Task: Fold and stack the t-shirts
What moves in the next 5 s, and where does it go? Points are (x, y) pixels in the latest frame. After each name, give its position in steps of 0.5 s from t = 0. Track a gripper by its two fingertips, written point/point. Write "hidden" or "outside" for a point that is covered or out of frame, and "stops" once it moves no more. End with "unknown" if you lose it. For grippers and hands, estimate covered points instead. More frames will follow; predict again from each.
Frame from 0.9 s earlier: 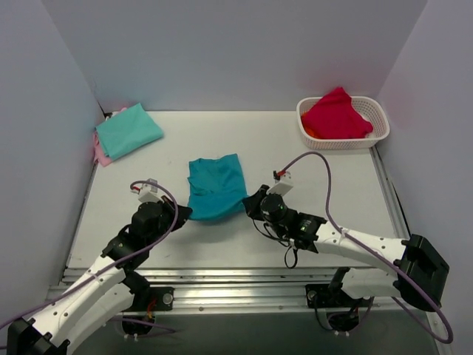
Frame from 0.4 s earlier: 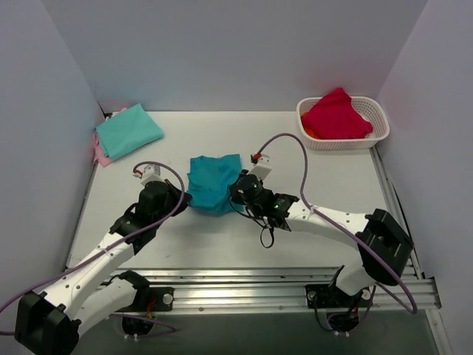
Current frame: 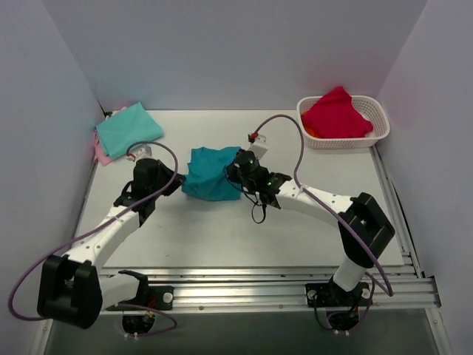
dark teal t-shirt: (213, 174) (216, 148) (216, 148) (216, 148) (225, 148) (233, 147) (239, 146) (242, 145) (239, 146) (239, 142) (245, 135)
left gripper: (187, 179)/(185, 176) (197, 113)/(173, 96) (192, 112)/(167, 92) (203, 130)/(177, 117) (217, 126)/(192, 114) (232, 126)/(207, 113) (246, 134)/(222, 119) (256, 138)/(233, 122) (254, 127)/(228, 110) (232, 158)/(209, 145) (239, 149)/(235, 146)
right gripper: (225, 170)/(227, 167) (229, 120)/(251, 121) (225, 131)/(245, 133) (238, 163)/(255, 168) (243, 163)/(260, 168) (247, 162)/(264, 167) (251, 162)/(267, 168) (254, 163)/(269, 169) (258, 164)/(273, 172) (275, 158)/(290, 169) (283, 158)/(296, 169)

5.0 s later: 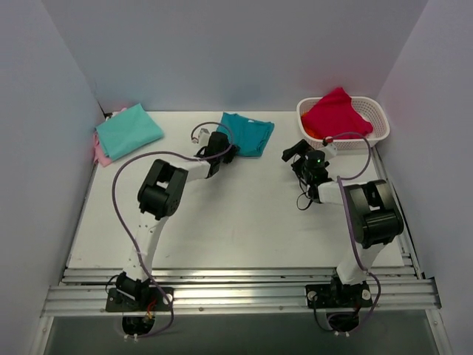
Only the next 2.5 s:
dark teal t-shirt: (245, 135) (222, 123) (145, 110) (131, 129) (128, 132) (128, 132)
left gripper: (239, 149)/(236, 146) (208, 126)/(206, 123) (133, 109)/(131, 106) (124, 133)/(106, 118) (114, 110)/(84, 90) (144, 134)/(113, 124)
right gripper: (283, 158)/(296, 169) (292, 156)/(304, 168) (288, 155)/(300, 169) (285, 156)/(297, 169) (275, 158)/(288, 170) (225, 162)/(243, 167)

